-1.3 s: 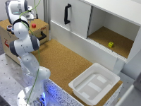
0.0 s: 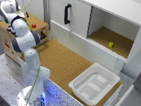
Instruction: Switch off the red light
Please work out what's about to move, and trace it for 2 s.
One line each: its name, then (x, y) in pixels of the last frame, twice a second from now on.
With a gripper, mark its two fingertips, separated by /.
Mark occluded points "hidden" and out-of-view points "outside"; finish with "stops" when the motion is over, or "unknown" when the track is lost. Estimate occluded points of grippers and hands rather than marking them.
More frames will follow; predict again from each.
gripper: (17, 20)/(9, 22) (14, 19)/(5, 21) (11, 19)/(5, 21) (9, 20)/(7, 21) (8, 21)/(8, 21)

